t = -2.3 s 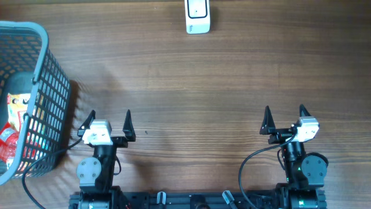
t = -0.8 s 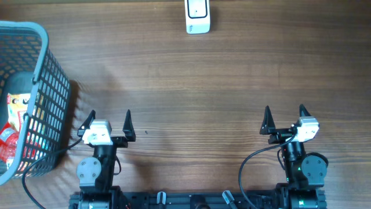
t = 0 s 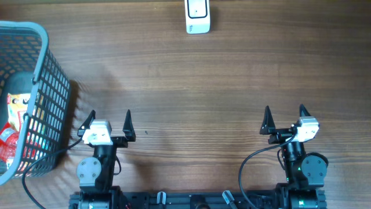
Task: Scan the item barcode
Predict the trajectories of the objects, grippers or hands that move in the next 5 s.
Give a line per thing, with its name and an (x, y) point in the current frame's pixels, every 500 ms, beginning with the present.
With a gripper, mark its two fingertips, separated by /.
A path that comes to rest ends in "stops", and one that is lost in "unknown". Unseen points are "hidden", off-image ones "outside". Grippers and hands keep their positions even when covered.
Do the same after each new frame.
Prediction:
pale yellow wipes bag: (25, 116) (25, 116) (25, 116) (25, 116) (25, 116) (25, 116) (25, 116) (25, 116) (25, 116) (16, 87) (13, 73)
robot's left gripper: (96, 111)/(127, 111) (96, 111)/(127, 111) (96, 111)/(127, 111) (128, 107)/(153, 124) (116, 97)/(147, 122) outside/(43, 34) outside (1, 106)/(25, 82) (26, 116)/(48, 99) (28, 98)/(28, 98) outside

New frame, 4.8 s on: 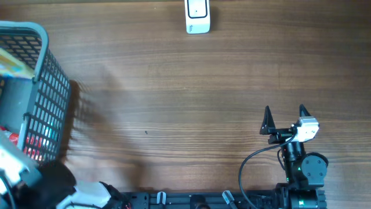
pale yellow wipes bag: (9, 65) (20, 84) (28, 100) (28, 99) (23, 87) (69, 83) (150, 84) (184, 99) stops
robot's left gripper: outside outside (14, 95)/(38, 75) (31, 108)/(54, 90) (38, 105)/(38, 105) outside (156, 74)/(156, 74) (163, 92)/(190, 84) outside outside (16, 151)/(25, 124)

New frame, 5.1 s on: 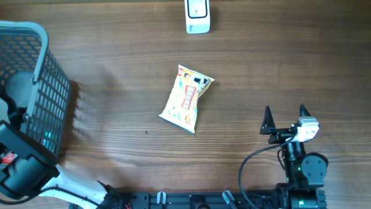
red snack pouch: (16, 145) (16, 145) (31, 89) (45, 33) (143, 52) (154, 70) (164, 87) stops
robot's left gripper: (18, 153)/(26, 127) (18, 157)/(24, 136) outside (56, 39)/(57, 39) (160, 87)/(174, 82) (15, 40)/(45, 8) (9, 150)/(17, 120) (23, 158)/(30, 132) (23, 153)/(23, 153) outside (170, 72)/(170, 72)

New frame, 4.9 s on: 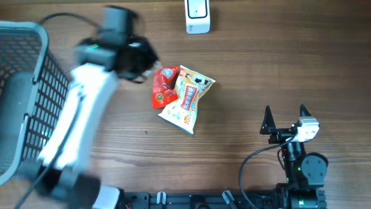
red snack pouch: (164, 87) (152, 81) (146, 82) stops
small orange packet: (151, 69) (166, 89) (162, 86) (165, 89) stops
small teal packet: (47, 138) (47, 138) (47, 138) (47, 138) (47, 138) (47, 138) (8, 111) hidden (182, 79) stops
robot's left gripper: (151, 60)/(151, 60) (181, 91)/(197, 87) (12, 75)/(34, 45) (15, 146)/(26, 117) (42, 150)/(51, 127) (44, 155)/(54, 127) (29, 128)/(29, 127) (38, 35)/(39, 34) (175, 92)/(197, 90) (99, 66)/(133, 46) (40, 104)/(70, 71)
robot's right gripper: (268, 106)/(300, 105) (268, 106)/(300, 105) (268, 106)/(300, 105) (268, 106)/(300, 105) (268, 106)/(300, 105) (268, 106)/(300, 105) (268, 106)/(300, 105) (268, 106)/(300, 105) (268, 106)/(300, 105) (268, 106)/(300, 105) (264, 107)/(280, 102)

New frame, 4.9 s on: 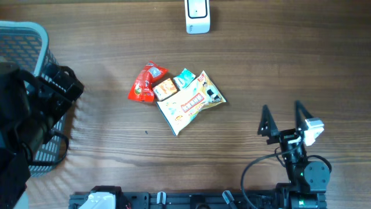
pale yellow wipes bag: (191, 103) (191, 103) (191, 103) (201, 100) (211, 97) (221, 93) (220, 93) (219, 90) (213, 91) (209, 91) (212, 89)
small orange packet: (165, 89) (165, 89) (165, 89) (164, 91) (163, 92) (162, 93) (142, 102) stops
small teal packet: (184, 78) (184, 78) (184, 78) (183, 80) (181, 82) (179, 84) (163, 102) stops
robot's right gripper: (265, 105)/(295, 101) (276, 78)/(293, 66) (185, 90)/(186, 90) (224, 90)/(225, 90) (200, 74)/(200, 74) (187, 79)/(187, 79) (182, 76)/(182, 76) (236, 85)/(238, 87) (226, 65)/(226, 65) (206, 84)/(206, 84) (196, 87)/(197, 87)

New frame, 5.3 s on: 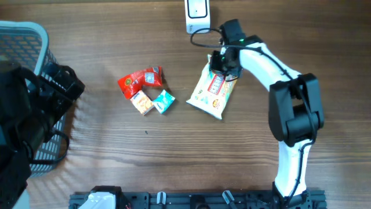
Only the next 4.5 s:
robot's left gripper: (41, 104)/(70, 71) (41, 104)/(70, 71) (41, 104)/(70, 71) (41, 104)/(70, 71) (41, 104)/(70, 71) (41, 104)/(70, 71) (41, 104)/(70, 71) (41, 104)/(70, 71) (164, 98)/(182, 91) (198, 104)/(216, 97)
robot's right gripper: (214, 70)/(214, 70) (231, 78)/(231, 78) (221, 65)/(221, 65) (204, 104)/(204, 104) (221, 75)/(221, 75) (231, 70)/(231, 70) (220, 102)/(220, 102) (230, 45)/(259, 49) (229, 40)/(258, 43) (229, 40)/(258, 43)

